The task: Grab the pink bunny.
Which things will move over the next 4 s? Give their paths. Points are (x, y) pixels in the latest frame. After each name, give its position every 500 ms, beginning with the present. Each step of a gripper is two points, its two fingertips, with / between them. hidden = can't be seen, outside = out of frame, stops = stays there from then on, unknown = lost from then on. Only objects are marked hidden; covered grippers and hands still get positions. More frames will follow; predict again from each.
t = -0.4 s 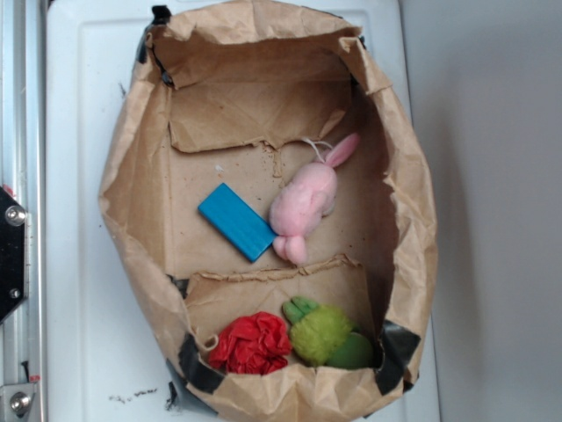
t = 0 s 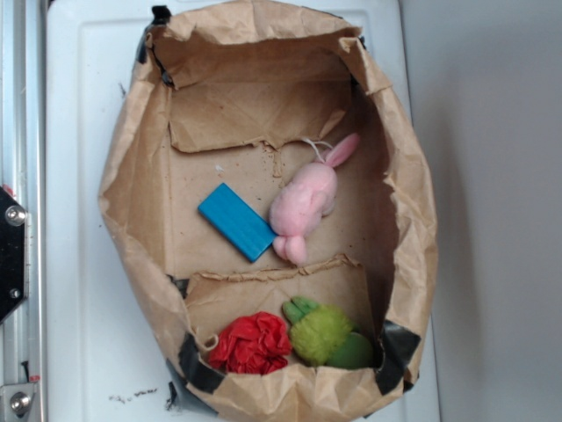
pink plush bunny: (307, 200) (307, 200) (307, 200) (307, 200) (305, 202) (303, 204) (302, 206) (279, 222) (271, 229)
blue rectangular block: (236, 222) (236, 222) (236, 222) (236, 222) (236, 222) (236, 223) (234, 223) (209, 215) (204, 213)
black robot gripper: outside outside (281, 174)/(335, 230) (278, 166)/(329, 218) (279, 180)/(317, 221) (282, 192)/(313, 227) (286, 199)/(313, 230) (267, 202)/(296, 246) (263, 200)/(295, 255)

